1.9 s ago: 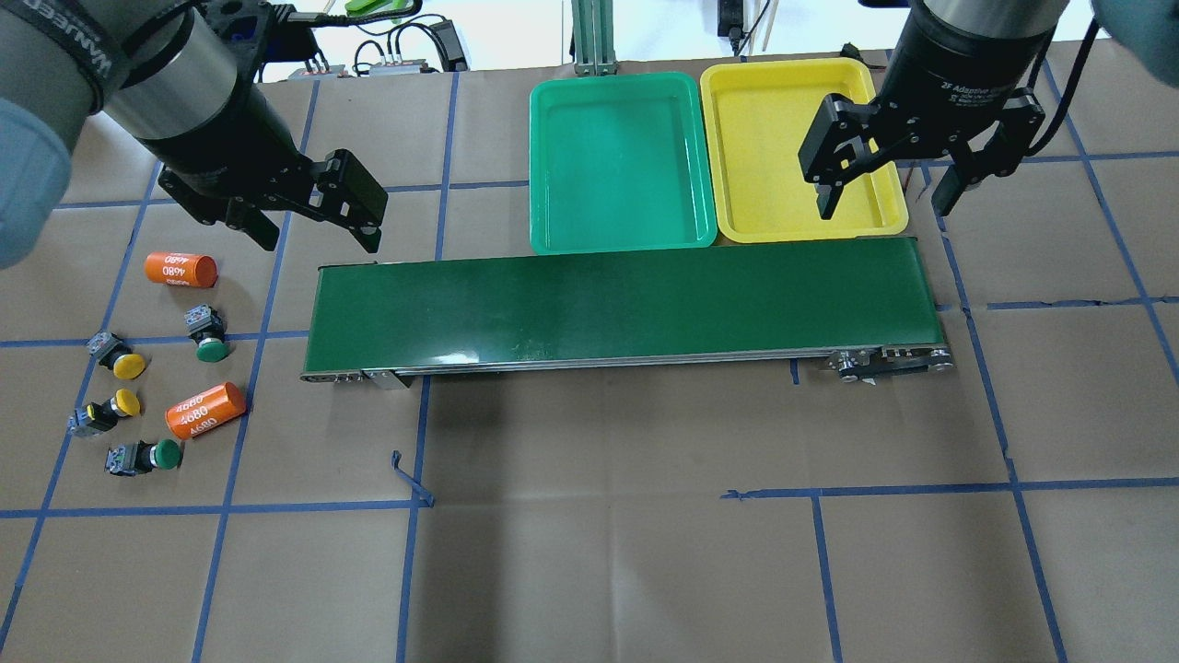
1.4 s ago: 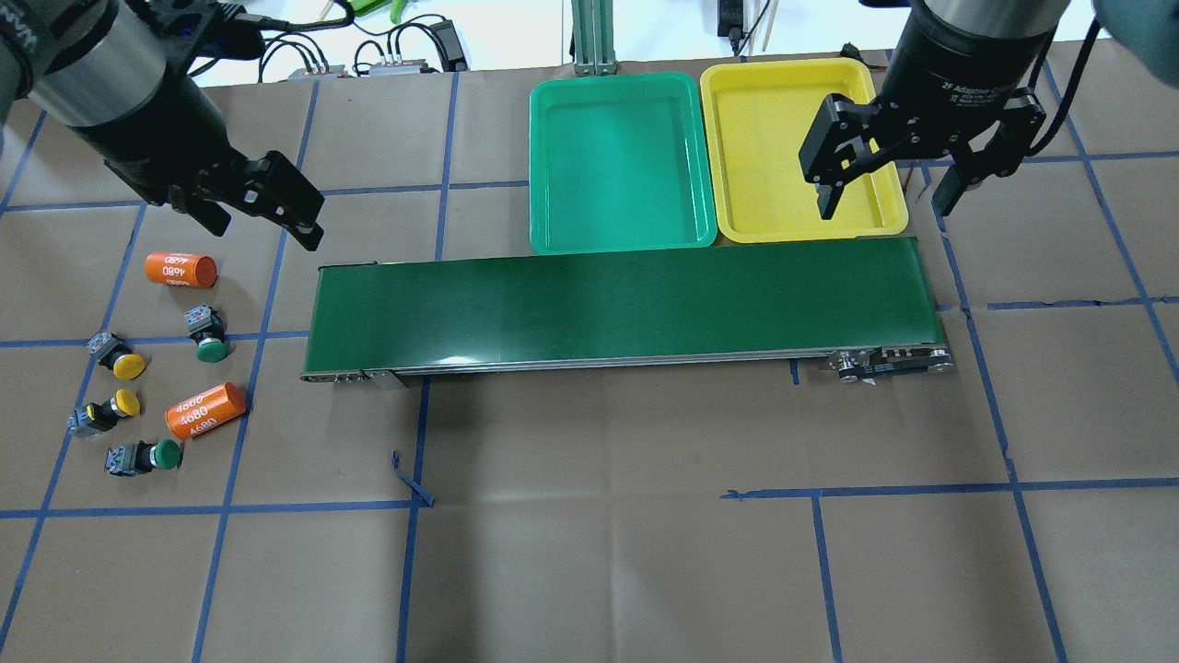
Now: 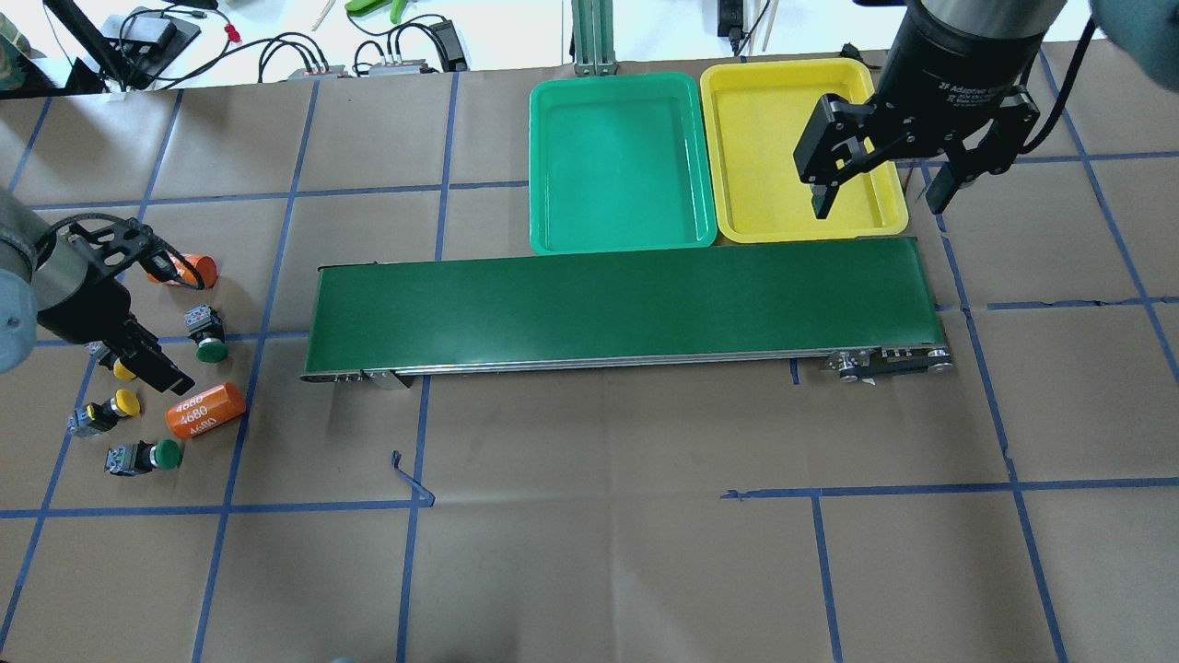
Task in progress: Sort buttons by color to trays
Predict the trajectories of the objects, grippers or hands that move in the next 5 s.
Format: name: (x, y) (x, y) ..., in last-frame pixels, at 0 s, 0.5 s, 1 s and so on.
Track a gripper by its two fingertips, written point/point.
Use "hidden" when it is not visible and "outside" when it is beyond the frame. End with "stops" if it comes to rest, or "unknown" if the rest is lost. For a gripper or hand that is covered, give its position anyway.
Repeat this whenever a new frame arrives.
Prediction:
orange cylinder: (204, 411) (204, 411) (203, 407) (245, 371) (312, 318) (360, 306) (396, 316) (433, 315) (460, 314) (501, 312) (547, 309)
robot's left gripper: (161, 359)/(191, 401) (191, 387)/(213, 431) (203, 395)/(214, 420) (209, 336)/(217, 364) (299, 279)/(300, 310) (360, 297)/(357, 327) (347, 289)/(345, 331) (220, 282)/(220, 339) (153, 357)/(136, 417) (146, 399)/(127, 459) (148, 420)/(128, 478)
robot's right gripper: (821, 210)/(924, 204) (820, 211)/(922, 204) (820, 211)/(922, 205) (819, 211)/(922, 206) (820, 211)/(922, 205) (820, 220)/(917, 203) (833, 266)/(889, 211) (841, 274)/(850, 201) (789, 265)/(786, 188) (773, 275)/(770, 198) (746, 302)/(737, 224)

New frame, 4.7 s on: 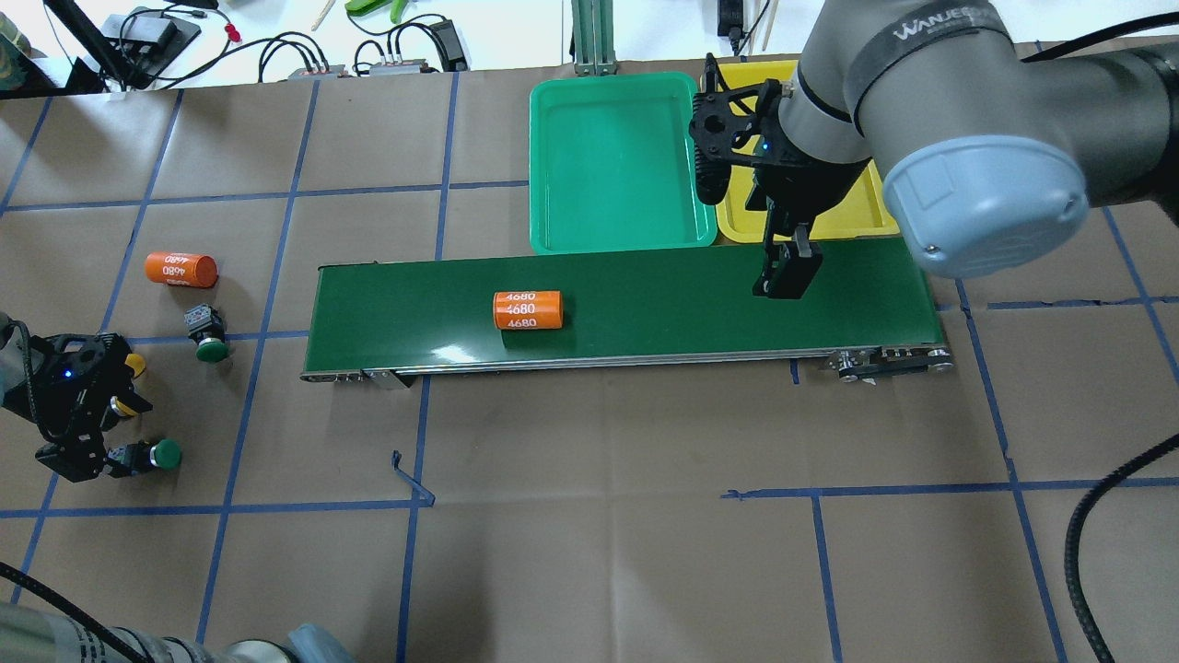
orange cylinder: (527, 311) (565, 308) (600, 306) (634, 305) (668, 304) (714, 301) (758, 299) (795, 297) (830, 295) (865, 293) (919, 298)
green push button: (144, 457) (144, 457) (163, 411) (183, 365) (203, 319) (321, 300) (392, 302) (428, 309) (464, 307) (500, 306) (539, 303)
robot's left gripper: (146, 411)/(126, 470) (149, 425)/(131, 477) (138, 430)/(131, 456) (144, 377)/(137, 404) (238, 288)/(231, 314) (353, 276)/(349, 300) (373, 285)/(370, 318) (311, 269)/(291, 324) (243, 286)/(194, 336) (226, 302)/(173, 344) (215, 318)/(178, 348)
robot's right gripper: (762, 287)/(756, 210) (738, 312)/(727, 234) (732, 318)/(722, 240) (735, 319)/(726, 241) (735, 318)/(728, 240) (735, 319)/(728, 241) (735, 319)/(728, 241) (735, 319)/(728, 241) (732, 319)/(727, 241) (730, 322)/(726, 245) (724, 333)/(723, 259)

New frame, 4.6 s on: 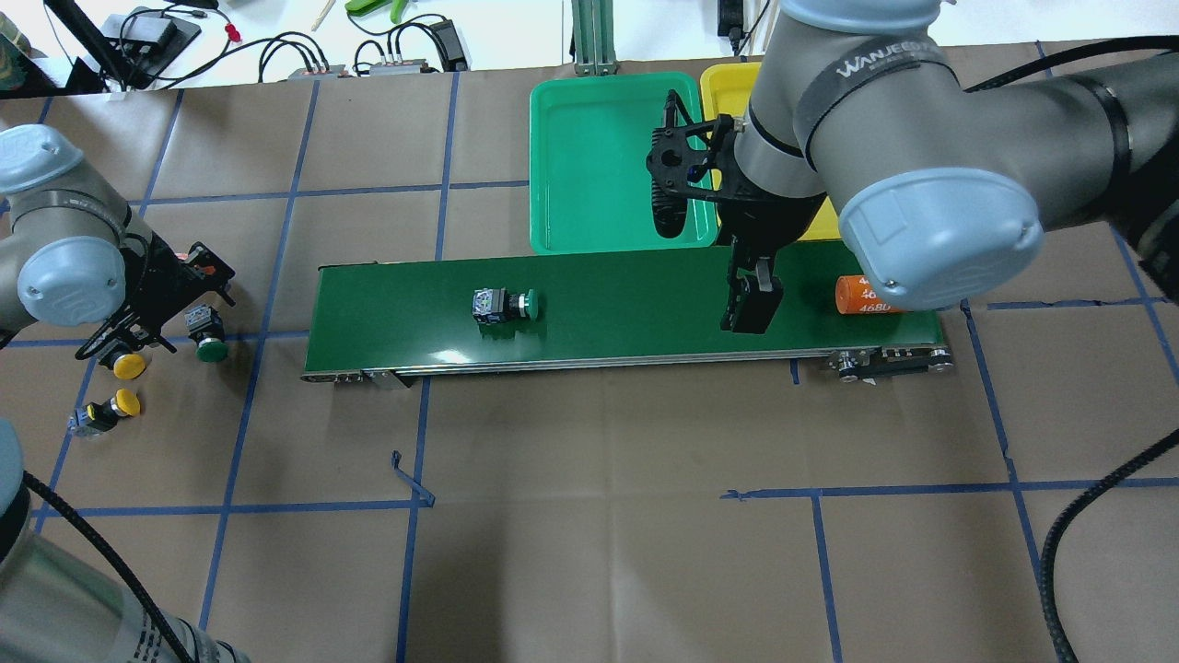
orange cylinder: (870, 293) (927, 298) (984, 304) (1016, 318) hidden (1024, 346) stops
green push button: (505, 306) (544, 303) (583, 300) (618, 300) (664, 298) (694, 297) (739, 277) (785, 256) (781, 233) (679, 185) (615, 198)
green push button: (206, 333) (201, 324) (195, 315) (225, 288) (322, 287) (366, 303) (405, 305) (445, 305) (473, 305) (519, 303) (552, 302)
robot's left gripper: (223, 305)/(171, 346) (213, 320)/(181, 346) (201, 302)/(181, 324) (232, 276)/(216, 300) (312, 278)/(303, 303) (347, 291)/(341, 318) (297, 272)/(279, 328) (180, 301)/(150, 357) (83, 349)/(72, 406) (93, 385)/(87, 440) (103, 405)/(100, 432)
robot's right gripper: (729, 324)/(726, 247) (723, 333)/(721, 258) (683, 319)/(678, 247) (658, 323)/(653, 257) (654, 327)/(649, 265) (697, 319)/(689, 261) (735, 310)/(728, 271) (784, 281)/(777, 254) (781, 221)/(775, 192) (659, 195)/(654, 168) (611, 210)/(605, 170)

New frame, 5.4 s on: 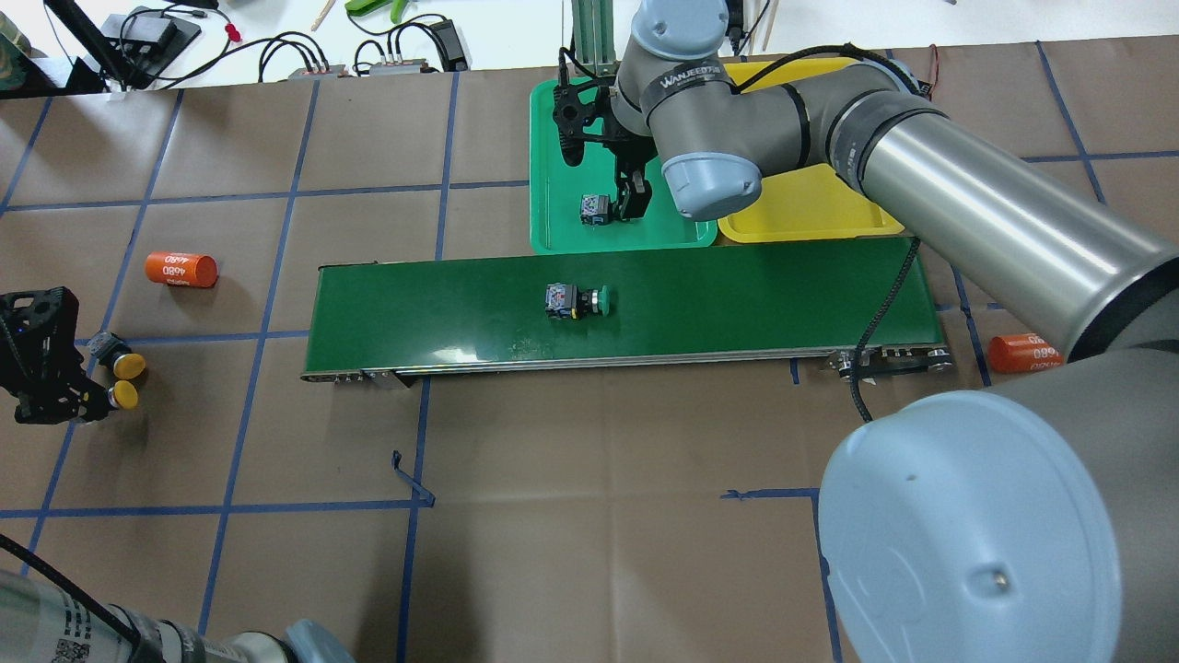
green push button: (578, 300) (619, 298) (659, 296) (696, 294) (732, 291) (780, 279) (796, 248) (728, 201) (660, 155) (606, 160) (599, 162)
yellow push button: (101, 402) (203, 366) (306, 331) (386, 306) (420, 307) (467, 305) (506, 302) (541, 300) (576, 299) (608, 297) (657, 295)
yellow push button: (116, 355) (116, 355) (116, 355) (116, 355) (116, 355) (116, 355) (116, 355) (116, 355) (116, 355) (116, 355) (130, 316)
robot's left gripper: (105, 373)/(103, 393) (212, 286)/(206, 305) (349, 281)/(344, 301) (369, 295)/(365, 320) (282, 263)/(265, 319) (191, 276)/(151, 330) (142, 294)/(99, 345) (139, 308)/(100, 354) (129, 326)/(91, 371) (104, 335)/(87, 358) (120, 302)/(108, 326)
robot's right gripper: (637, 204)/(629, 143) (691, 235)/(684, 175) (685, 278)/(682, 219) (696, 311)/(693, 251) (739, 315)/(735, 256) (781, 295)/(777, 270) (818, 253)/(813, 226) (753, 179)/(749, 151) (646, 160)/(643, 135) (632, 169)/(628, 112) (689, 194)/(683, 135)

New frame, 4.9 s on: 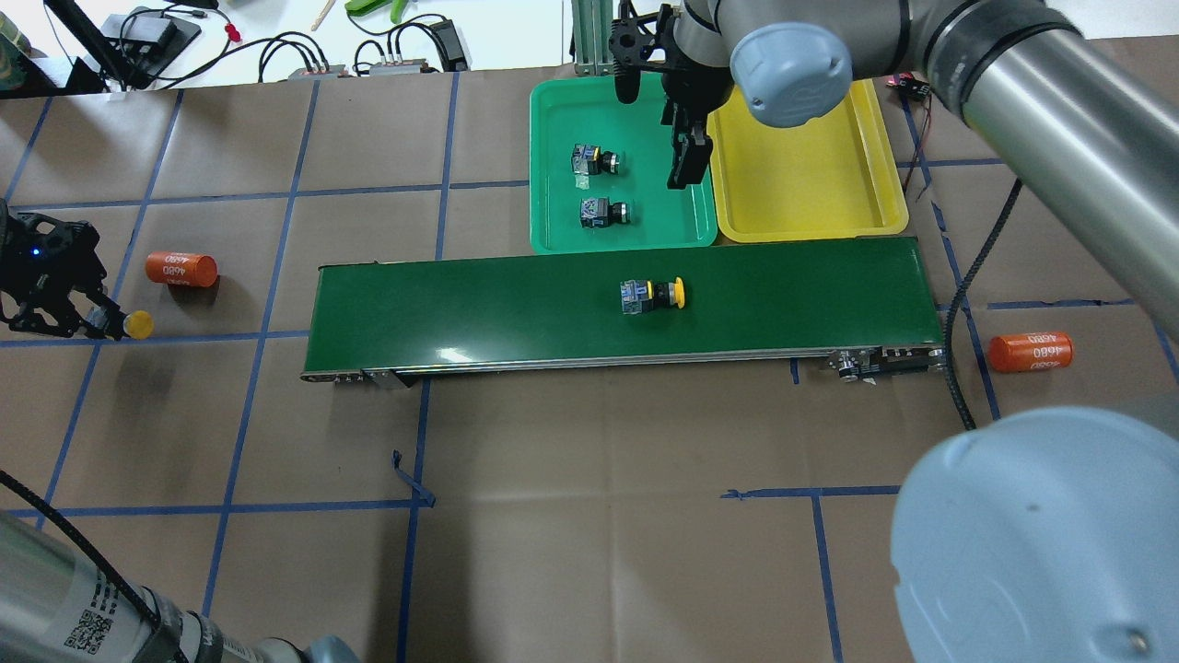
yellow push button: (652, 295) (678, 295) (724, 293) (757, 291) (800, 278) (828, 252) (811, 190) (792, 182) (777, 206) (777, 206) hidden
yellow push button: (120, 322) (174, 291) (300, 306) (389, 317) (431, 315) (473, 312) (507, 310) (543, 309) (582, 307) (620, 306) (653, 305)
orange cylinder: (181, 269) (181, 269) (181, 269) (181, 269) (181, 269) (181, 269) (181, 269) (181, 269) (178, 267) (182, 261) (233, 257)
robot's left gripper: (111, 309)/(98, 333) (201, 272)/(191, 296) (322, 273)/(318, 297) (360, 291)/(357, 324) (274, 245)/(266, 300) (184, 216)/(172, 271) (174, 218)/(150, 271) (190, 237)/(164, 286) (187, 257)/(172, 284) (178, 250)/(166, 277) (234, 243)/(226, 272)
robot's right gripper: (676, 184)/(670, 126) (721, 240)/(712, 181) (749, 290)/(739, 231) (776, 311)/(768, 254) (803, 299)/(799, 277) (835, 258)/(829, 236) (815, 182)/(810, 161) (783, 176)/(775, 135) (784, 181)/(775, 120) (715, 225)/(716, 161) (688, 261)/(692, 196)

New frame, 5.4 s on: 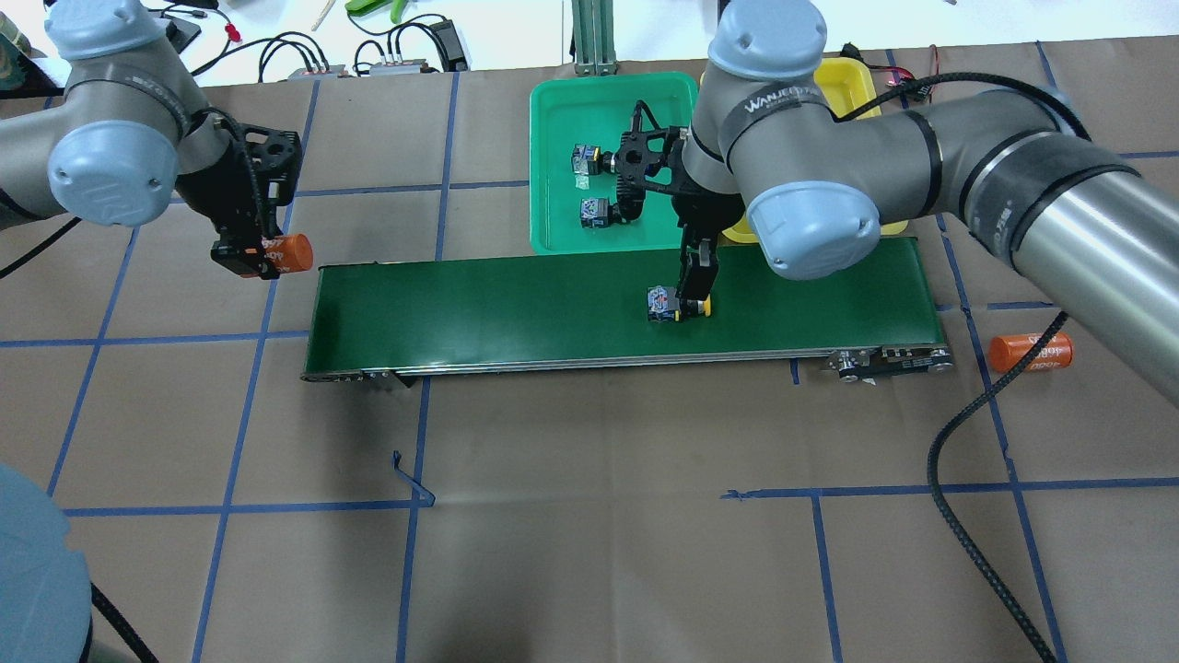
yellow push button: (680, 304) (727, 301) (768, 299) (809, 280) (831, 224) (809, 154) (780, 133) (761, 147) (753, 153) stops
orange cylinder: (274, 254) (384, 288) (427, 302) (466, 305) (499, 304) (540, 302) (581, 299) (618, 297) (658, 295) (702, 293) (737, 291)
robot's left gripper: (315, 252)/(310, 281) (396, 280)/(392, 311) (402, 281)/(398, 327) (369, 256)/(395, 308) (328, 255)/(398, 282) (284, 249)/(373, 259) (275, 252)/(367, 260) (271, 250)/(363, 260) stops
robot's right gripper: (690, 307)/(691, 243) (731, 326)/(727, 263) (766, 328)/(762, 271) (800, 304)/(797, 275) (828, 226)/(825, 196) (801, 150)/(799, 121) (769, 134)/(768, 108) (782, 138)/(782, 80) (800, 159)/(830, 106) (824, 157)/(895, 124) (843, 149)/(940, 135)

